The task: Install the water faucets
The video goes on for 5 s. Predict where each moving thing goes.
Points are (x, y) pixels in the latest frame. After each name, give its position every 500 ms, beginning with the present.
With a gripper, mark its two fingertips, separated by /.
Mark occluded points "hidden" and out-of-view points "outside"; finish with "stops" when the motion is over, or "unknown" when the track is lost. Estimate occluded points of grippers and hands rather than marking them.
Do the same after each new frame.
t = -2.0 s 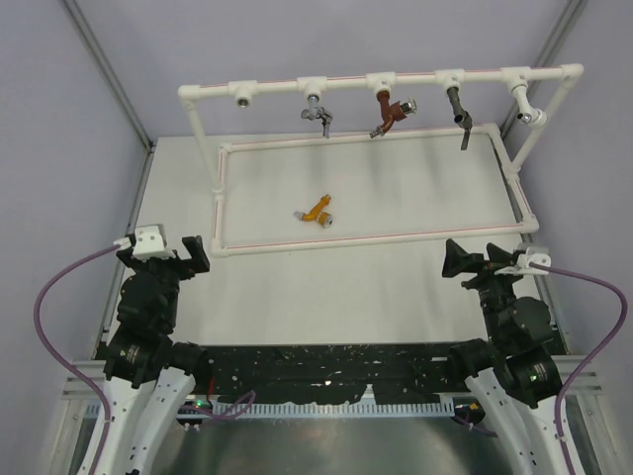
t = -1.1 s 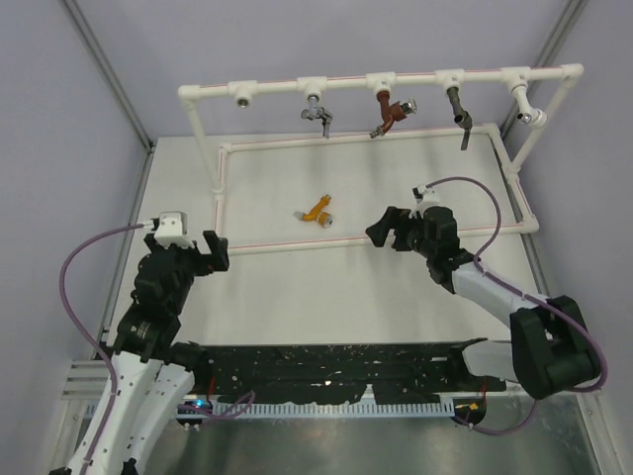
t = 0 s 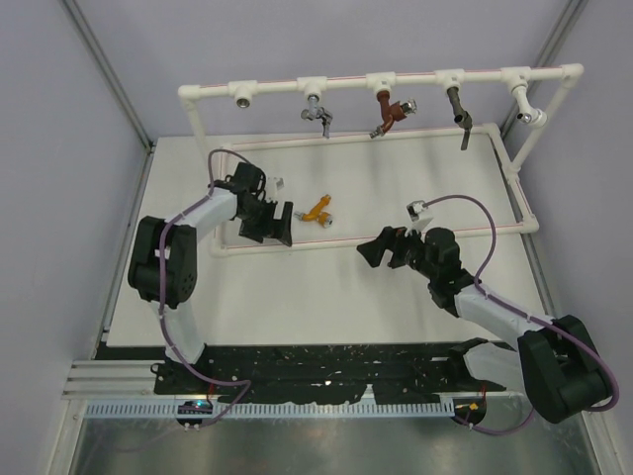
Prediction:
orange faucet with chrome knob: (316, 213) (316, 213) (316, 213) (316, 213) (316, 213) (314, 214) (308, 231) (304, 254) (302, 260) (301, 266) (299, 261)
white pipe frame with faucets: (379, 158) (382, 169) (379, 188) (377, 196) stops
robot's left gripper: (262, 239)/(290, 241) (275, 258)/(302, 259) (284, 294)/(309, 298) (274, 295)/(300, 302) (249, 281)/(278, 288) (246, 282)/(275, 289) (246, 283)/(275, 289) (251, 282)/(282, 283) (276, 257)/(304, 250) (289, 256)/(306, 251) (292, 250)/(293, 250)
robot's right gripper: (358, 248)/(381, 243) (368, 244)/(394, 244) (369, 249)/(394, 250) (332, 231)/(354, 233) (316, 214)/(335, 221) (319, 219)/(328, 222) (315, 240)/(323, 240) (315, 260)/(321, 257) (313, 263)/(318, 258) (312, 266)/(317, 261) (315, 269)/(328, 258)

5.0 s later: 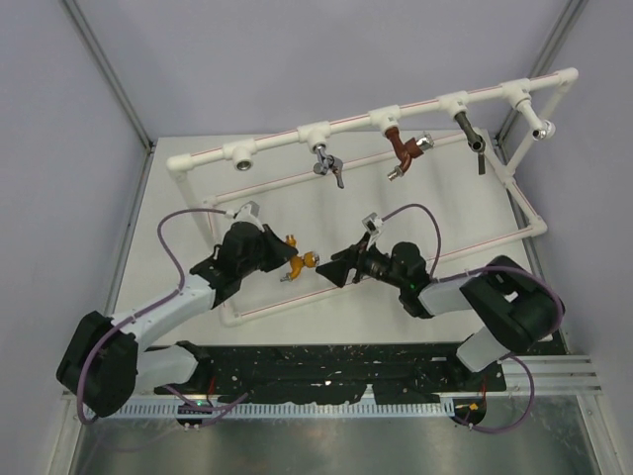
orange faucet with chrome knob: (299, 260) (295, 248) (294, 243) (293, 243) (298, 250) (299, 259) (296, 268) (293, 278) (291, 282) (291, 281) (290, 274)
robot's left gripper: (291, 249)/(292, 248) (284, 238)/(284, 237) (284, 234)/(284, 233) (276, 238)/(278, 229) (262, 243)/(275, 242) (270, 250)/(280, 285) (271, 254)/(281, 289) (269, 258)/(279, 296) (281, 278)/(282, 299) (280, 280)/(281, 291) (282, 273)/(283, 283)
robot's right gripper: (316, 270)/(330, 257) (303, 266)/(325, 250) (284, 250)/(304, 238) (288, 251)/(292, 249) (298, 259)/(302, 253) (302, 271)/(305, 262) (302, 278)/(304, 270) (299, 290)/(300, 281) (298, 293)/(298, 283) (293, 297)/(294, 266) (284, 295)/(284, 274)

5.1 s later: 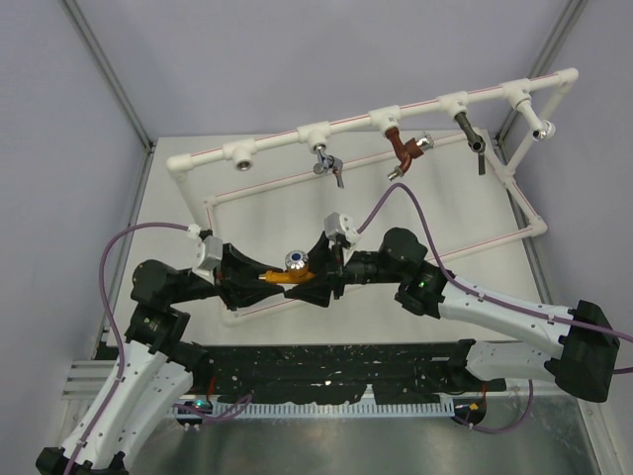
orange faucet with chrome knob: (290, 273) (290, 274) (289, 275) (299, 269) (323, 255) (343, 246) (346, 242) (334, 240) (322, 255) (309, 252) (275, 252)
white pipe frame with faucets: (375, 192) (375, 192) (375, 192) (375, 192) (375, 192) (375, 194) (375, 203) (373, 214) (378, 209) stops
robot's left gripper: (282, 273)/(283, 283) (282, 274)/(283, 284) (281, 275)/(282, 286) (271, 254)/(281, 287) (173, 225)/(214, 226) (173, 199)/(203, 194) (178, 214)/(188, 213) (182, 231)/(192, 230) (191, 224)/(201, 222) (191, 232)/(201, 231) (192, 233)/(203, 233)
robot's right gripper: (284, 295)/(284, 274) (284, 296)/(284, 272) (287, 290)/(286, 274) (289, 283)/(290, 272) (320, 258)/(326, 247) (339, 254)/(346, 244) (344, 248)/(351, 237) (332, 247)/(337, 234) (324, 262)/(328, 249) (314, 257)/(319, 244) (281, 249)/(286, 240)

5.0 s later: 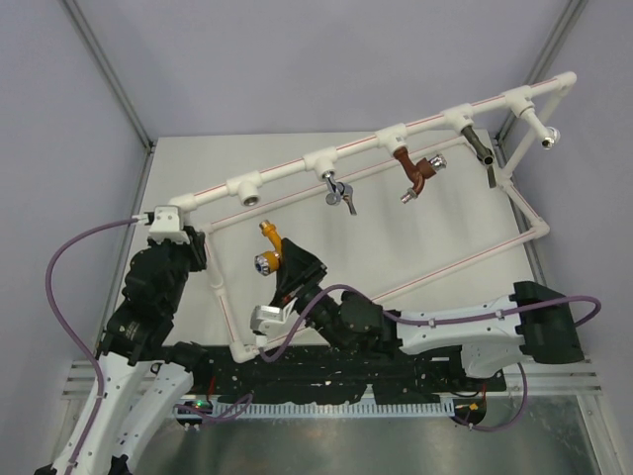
orange faucet with chrome knob: (272, 252) (262, 244) (258, 238) (257, 236) (257, 235) (258, 233) (259, 232) (258, 232) (257, 231) (254, 229) (249, 228)
robot's right gripper: (276, 249)/(280, 241) (263, 236)/(266, 230) (262, 239)/(262, 233) (261, 233)/(260, 227) (261, 230)/(259, 224) (265, 228)/(263, 222) (263, 227)/(261, 221) (262, 227)/(260, 221) (263, 225)/(261, 219) (262, 223)/(259, 216) (254, 223)/(251, 217)

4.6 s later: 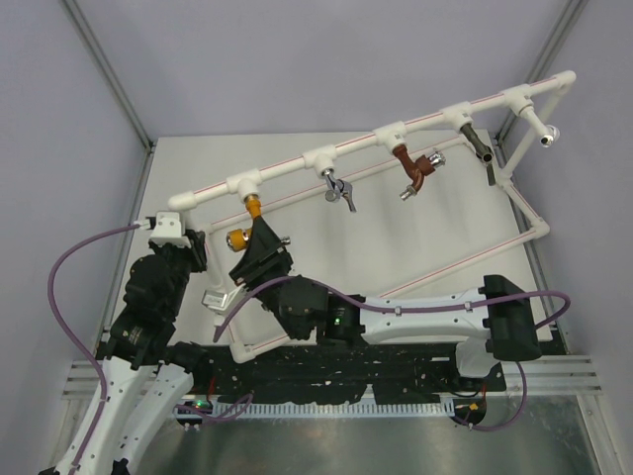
orange faucet with chrome knob: (253, 229) (248, 228) (250, 227) (253, 227) (253, 225) (250, 220) (250, 215) (252, 215) (255, 213) (260, 210) (261, 219)
robot's right gripper: (260, 223)/(256, 216) (254, 223)/(252, 216) (258, 223)/(256, 216) (260, 222)/(258, 214) (261, 221)/(260, 214) (256, 220)/(260, 209) (253, 218)/(261, 207) (252, 219)/(262, 209) (251, 217)/(263, 209) (251, 217)/(264, 211) (250, 234)/(262, 230)

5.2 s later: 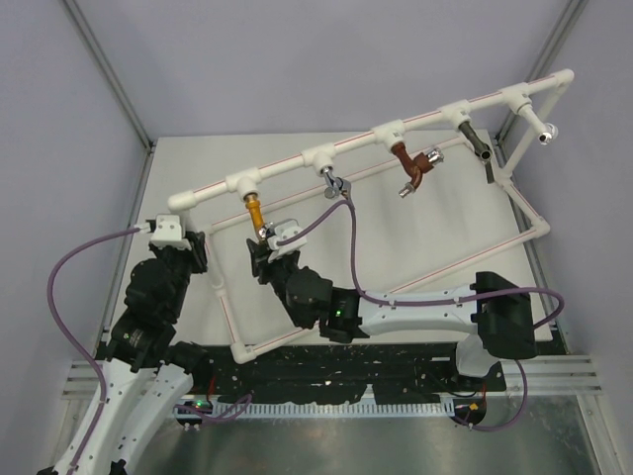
orange faucet with chrome knob: (260, 225) (269, 220) (275, 248) (281, 281) (281, 293) (281, 293) (282, 287) (287, 285) (287, 284) (285, 277) (284, 269)
robot's left gripper: (194, 233)/(205, 233) (192, 236)/(225, 241) (198, 247)/(235, 268) (251, 262)/(267, 305) (273, 288)/(274, 299) (269, 277)/(275, 304) (274, 278)/(279, 300) (277, 285)/(280, 298) (279, 284)/(281, 297) (280, 287)/(282, 300) (249, 254)/(269, 288)
robot's right gripper: (251, 238)/(262, 234) (273, 235)/(283, 228) (301, 235)/(310, 225) (298, 285)/(300, 273) (298, 294)/(298, 282) (299, 293)/(299, 280) (296, 293)/(296, 280) (297, 304)/(295, 276) (289, 309)/(285, 283) (282, 303)/(280, 290) (282, 286)/(281, 273)

